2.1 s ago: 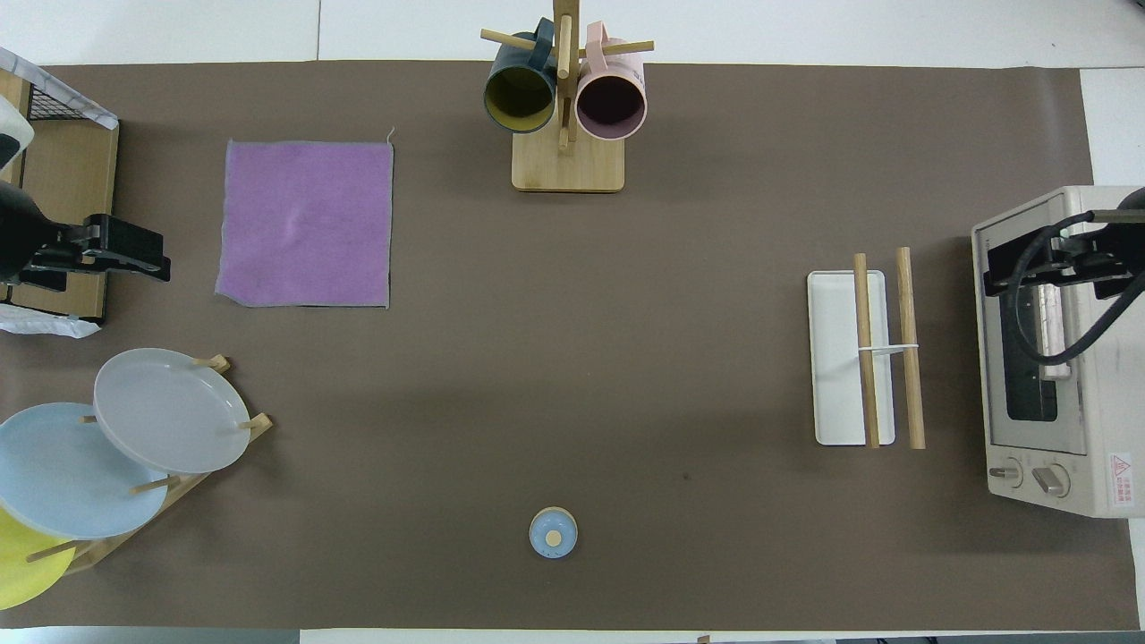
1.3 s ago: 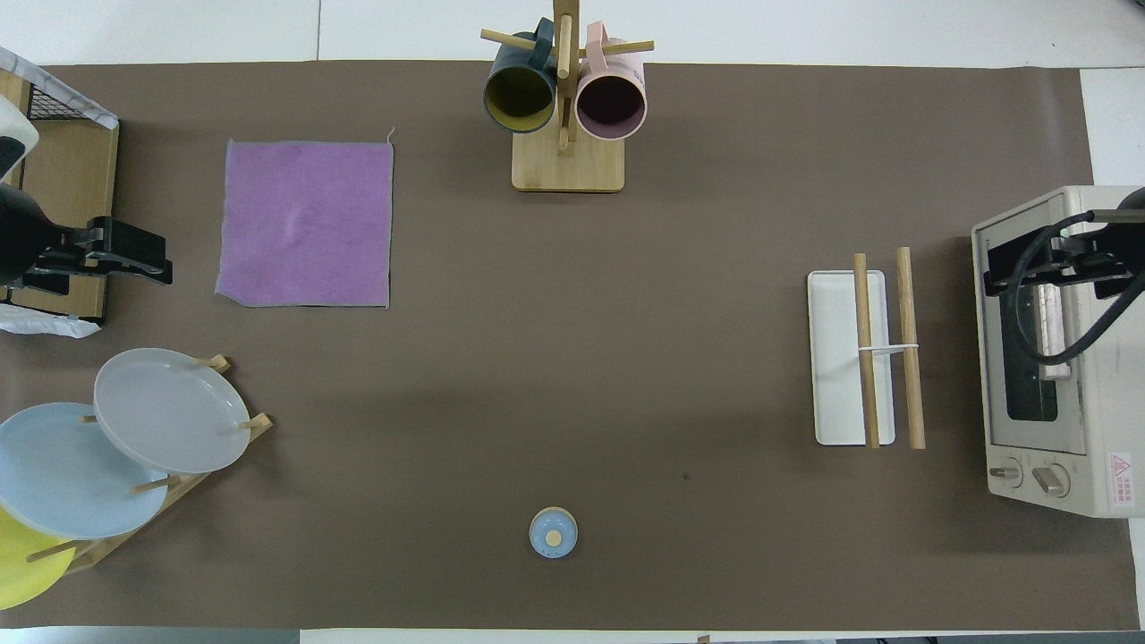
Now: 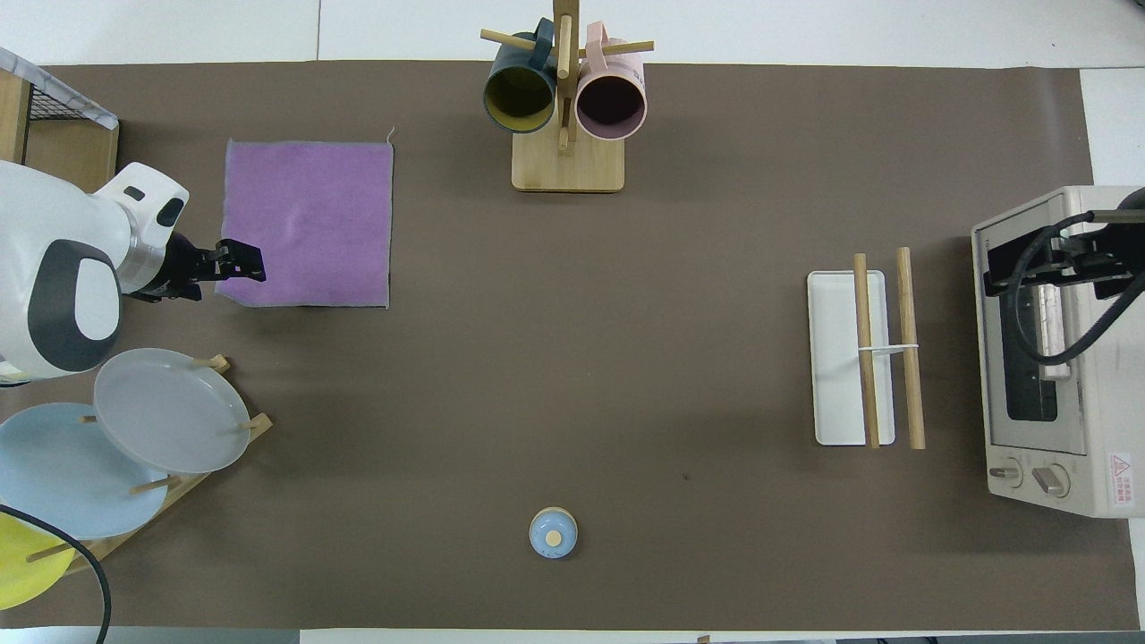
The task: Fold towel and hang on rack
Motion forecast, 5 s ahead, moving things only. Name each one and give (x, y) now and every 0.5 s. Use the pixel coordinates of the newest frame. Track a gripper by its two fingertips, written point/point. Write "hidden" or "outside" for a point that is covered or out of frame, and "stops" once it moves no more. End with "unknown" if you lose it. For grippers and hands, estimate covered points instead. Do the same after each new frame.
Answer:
purple and grey towel: (306, 224) (306, 224) (306, 224) (306, 224) (306, 224) (313, 223) (333, 222) (360, 231) (368, 235) stops
robot's left gripper: (257, 271)/(197, 290) (253, 277)/(202, 298) (241, 281)/(211, 296) (237, 288)/(221, 295) (231, 291)/(230, 292) (223, 278)/(222, 278) (292, 262)/(291, 262) (377, 305)/(376, 304) (396, 300)/(395, 300) (405, 288)/(375, 283) (378, 279)/(315, 278)

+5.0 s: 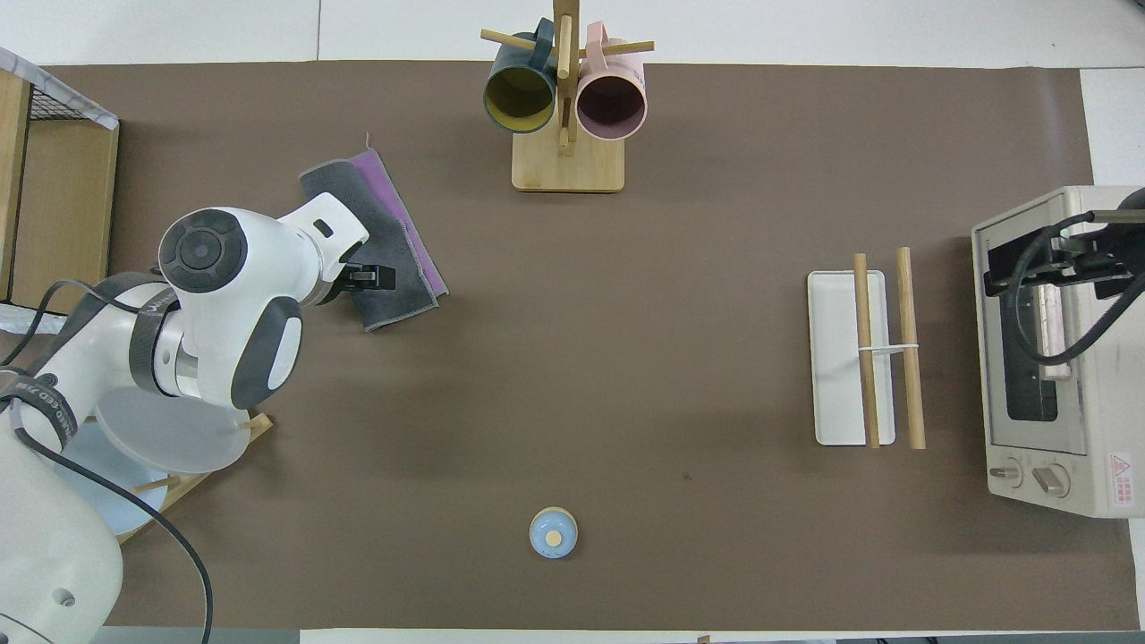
purple and grey towel: (374, 238) (374, 238) (374, 238) (370, 236) (369, 235) (369, 235) (404, 255) (450, 270) (473, 272) (505, 291) (497, 283)
robot's left gripper: (378, 279)/(315, 278) (382, 275)/(325, 284) (382, 279)/(336, 290) (368, 280)/(365, 281) (365, 280)/(362, 281) (356, 240)/(354, 242) (401, 233)/(399, 236) (438, 238)/(438, 241) (484, 242)/(485, 246) (493, 253)/(494, 257) (493, 252)/(494, 256)
robot's right gripper: (1097, 285)/(994, 283) (1097, 285)/(994, 283) (1100, 289)/(996, 286) (1048, 300)/(955, 300) (953, 324)/(877, 305) (841, 330)/(787, 280) (701, 333)/(665, 262) (613, 319)/(603, 235) (549, 318)/(547, 236) (537, 300)/(541, 220) (507, 252)/(508, 226)

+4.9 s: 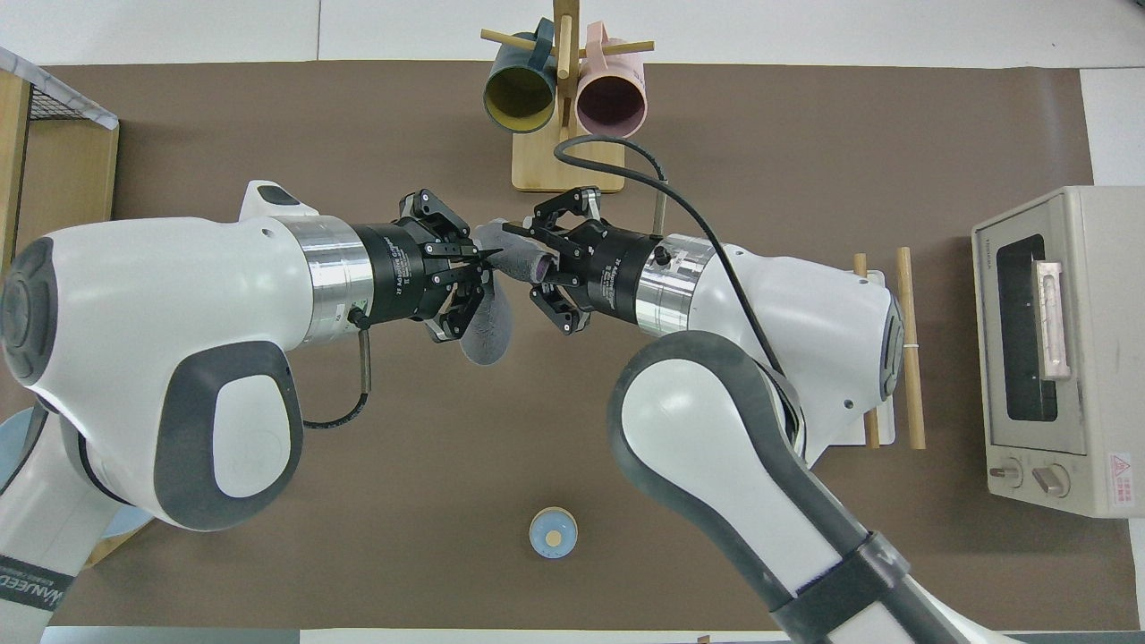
purple and grey towel: (497, 284) (497, 275) (520, 272) (609, 312) (794, 347) (841, 344) (868, 336) (871, 339) stops
robot's left gripper: (493, 252)/(494, 256) (493, 251)/(494, 255) (487, 225)/(500, 289) (391, 217)/(372, 300) (278, 229)/(219, 280) (206, 238)/(115, 254) (208, 278)/(117, 286) (190, 273)/(96, 283) (183, 270)/(89, 275) stops
robot's right gripper: (508, 261)/(510, 223) (508, 235)/(508, 233) (511, 250)/(510, 248) (626, 292)/(625, 291) (807, 323)/(805, 323) (894, 327)/(892, 327) (938, 316)/(936, 317) (942, 317)/(940, 317) (960, 325)/(958, 326) (981, 319)/(939, 331) (1040, 295)/(952, 319)

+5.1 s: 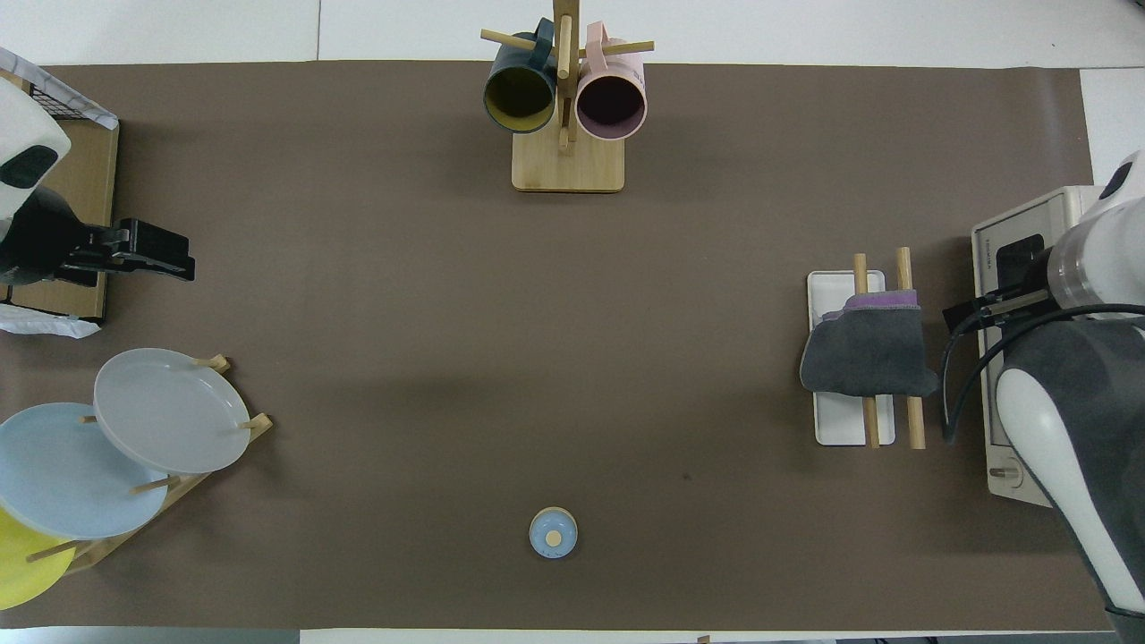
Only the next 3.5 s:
robot's right gripper: (1050, 294)/(960, 318) (1070, 295)/(976, 316) (1082, 289)/(984, 304) (1087, 264)/(988, 277) (1097, 260)/(997, 271) stops

